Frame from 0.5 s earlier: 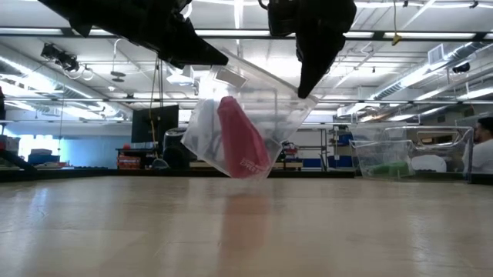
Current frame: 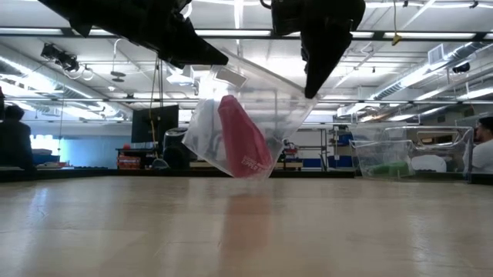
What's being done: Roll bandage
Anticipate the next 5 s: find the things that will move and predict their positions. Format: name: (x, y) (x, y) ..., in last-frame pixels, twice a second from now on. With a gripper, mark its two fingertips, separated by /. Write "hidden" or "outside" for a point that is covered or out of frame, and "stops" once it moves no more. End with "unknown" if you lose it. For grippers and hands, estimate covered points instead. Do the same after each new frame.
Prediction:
clear zip bag: (249, 118) (250, 112) (251, 106) (281, 102) (332, 95) (361, 104) (374, 125) (387, 145) (388, 147) stops
pink bandage roll: (243, 139) (244, 134) (245, 128) (278, 120) (334, 108) (366, 117) (380, 140) (394, 162) stops
robot's left gripper: (226, 60)/(226, 60) (226, 57)/(226, 57) (229, 47)/(229, 47) (226, 58)/(227, 57) (222, 69)/(224, 66) (221, 71)/(223, 68) (219, 74)/(222, 70) (219, 74)/(222, 70) (220, 74)/(222, 70) (227, 49)/(227, 46) (210, 13)/(210, 13)
robot's right gripper: (313, 98)/(313, 98) (316, 81)/(315, 85) (266, 63)/(267, 69) (291, 74)/(291, 74) (333, 58)/(333, 58) (371, 59)/(371, 59) (385, 84)/(385, 84) (389, 120)/(389, 120) (388, 125)/(387, 123) (373, 96)/(373, 92) (331, 65)/(331, 65)

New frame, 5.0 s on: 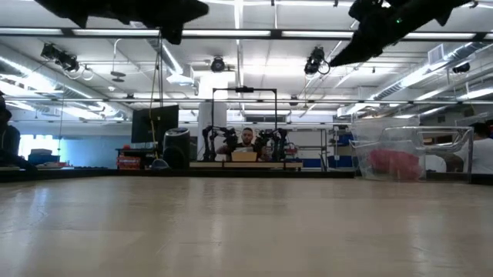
robot's left gripper: (210, 13)/(210, 13) (154, 33)/(154, 32) (120, 42)/(119, 42) (120, 48)/(120, 47) (128, 74)/(128, 74) (128, 77)/(127, 77) (127, 76)/(126, 76) (129, 57)/(128, 56) stops
robot's right gripper: (331, 65)/(331, 65) (327, 66)/(327, 67) (370, 48)/(370, 48) (388, 47)/(388, 47) (376, 86)/(376, 86) stops

